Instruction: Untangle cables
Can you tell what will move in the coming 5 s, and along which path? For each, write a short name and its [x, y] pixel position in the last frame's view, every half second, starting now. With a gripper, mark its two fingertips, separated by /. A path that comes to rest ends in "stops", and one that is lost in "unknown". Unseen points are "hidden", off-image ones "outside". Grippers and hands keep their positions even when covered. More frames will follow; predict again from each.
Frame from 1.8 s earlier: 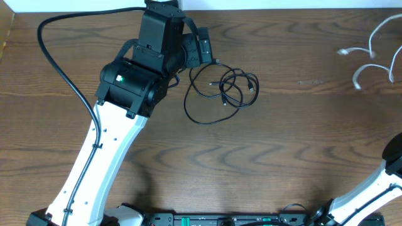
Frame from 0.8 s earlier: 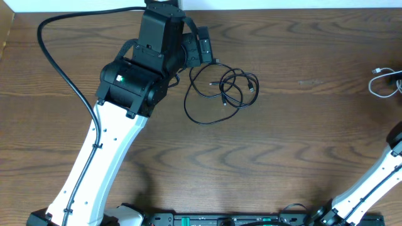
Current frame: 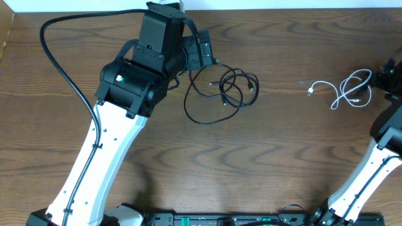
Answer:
white cable: [345, 89] [333, 89] [333, 89] [333, 89] [333, 89] [334, 92] [336, 94] [342, 86] [366, 43] [386, 37] [391, 51]
robot's left gripper: [169, 43]/[207, 40] [170, 45]/[208, 42] [170, 43]/[208, 41] [172, 34]/[210, 32] [172, 35]/[210, 32] [176, 40]/[212, 37] stops
robot's right gripper: [360, 100]/[390, 115] [370, 108]/outside [320, 77]/[343, 85] [317, 76]/[343, 82] [306, 67]/[328, 73] [322, 81]/[348, 89] [332, 89]/[356, 96] [339, 92]/[342, 93] [371, 44]/[371, 44] outside outside

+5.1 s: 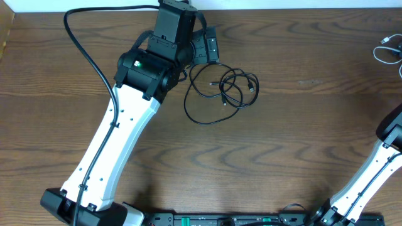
white cable: [390, 53] [384, 56] [372, 79] [374, 80] [374, 80] [374, 81] [389, 80] [391, 72] [391, 72] hidden [391, 72]
robot's left gripper: [176, 40]/[212, 37] [176, 40]/[212, 37] [175, 41]/[212, 38] [164, 31]/[200, 28] [144, 41]/[179, 34] [143, 42]/[179, 35] [143, 42]/[179, 35] [144, 42]/[180, 35] [145, 39]/[181, 32] [118, 43]/[155, 31] [126, 59]/[160, 48]
robot's right gripper: outside outside outside [360, 33]/[381, 45] [328, 63]/[343, 67] [340, 89]/[340, 89] [370, 87]/[370, 87] outside outside [334, 33]/[350, 41] [255, 72]/[268, 74]

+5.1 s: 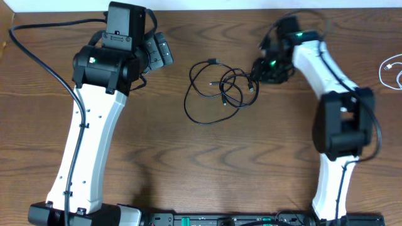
long black cable: [214, 92] [213, 92] [230, 74] [239, 59] [241, 64] [242, 64] [242, 66] [242, 68] [237, 67] [231, 67] [216, 70]
short black cable: [239, 89] [236, 89] [247, 34] [258, 22] [263, 23] [265, 25] [267, 27] [269, 28] [263, 32] [251, 42] [230, 48]
robot's left gripper: [128, 59]/[162, 49] [130, 60]/[164, 49] [130, 60]/[165, 49] [154, 45]/[187, 42] [193, 39]/[217, 38] [225, 20]/[246, 25] [223, 11]/[246, 13] [233, 21]/[254, 21] [212, 17]/[213, 17] outside outside
robot's right gripper: [250, 81]/[260, 82] [248, 91]/[248, 91] [261, 26]/[261, 26] [281, 4]/[281, 4] [282, 8]/[282, 8] [280, 13]/[280, 13] [280, 16]/[280, 16] [280, 17]/[280, 17] [294, 20]/[294, 20] [304, 44]/[304, 44] [262, 50]/[281, 50]

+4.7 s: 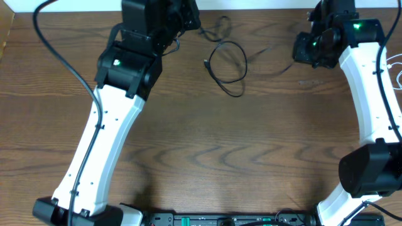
long black cable: [227, 67] [209, 73] [190, 78] stops
short black cable: [242, 45] [222, 49] [202, 53] [201, 56] [201, 60] [200, 63] [232, 63] [323, 14] [349, 39] [376, 76] hidden
robot's left gripper: outside outside outside outside outside outside [168, 3]/outside [155, 19]/[175, 8] [153, 28]/[173, 18] stops
robot's right gripper: [290, 55]/[301, 57] [246, 51]/[260, 47] [225, 51]/[236, 42] [216, 45]/[220, 31] [190, 34]/[197, 22] [189, 21]/[190, 20] [249, 5]/[249, 5] outside outside outside outside

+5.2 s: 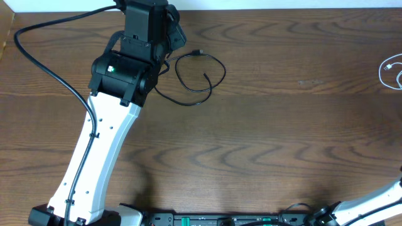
long black cable: [190, 78] [190, 78] [190, 78] [190, 78] [190, 78] [190, 78] [189, 78] [187, 77] [186, 76] [198, 75] [215, 74]
robot's left gripper: [153, 29]/[173, 20] [153, 29]/[173, 20] [155, 29]/[176, 21] [158, 46]/[181, 42] [130, 52]/[151, 45] [130, 53]/[152, 45] [131, 54]/[152, 46] [131, 55]/[152, 47] stops
robot's right gripper: outside outside outside [331, 19]/[351, 29] [241, 44]/[260, 46] [212, 78]/[224, 79] [205, 83]/[217, 83] [208, 85]/[219, 85] [206, 82]/[216, 83] [217, 82]/[217, 82] [251, 45]/[251, 45]

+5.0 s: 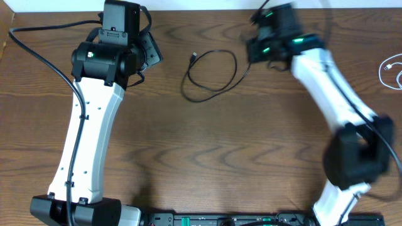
long black cable: [215, 74] [239, 59] [240, 61] [231, 69] [230, 70] [230, 70] [232, 74] [235, 88] [231, 104] stops
robot's right gripper: [251, 45]/[251, 45] [299, 24]/[299, 24] [256, 50]/[256, 50] [232, 53]/[241, 56] [214, 71]/[227, 64] [210, 76]/[220, 68] [217, 70]/[217, 70] [217, 72]/[217, 72] [226, 100]/[226, 100] [244, 97]/[257, 95] [253, 102]/[264, 102]

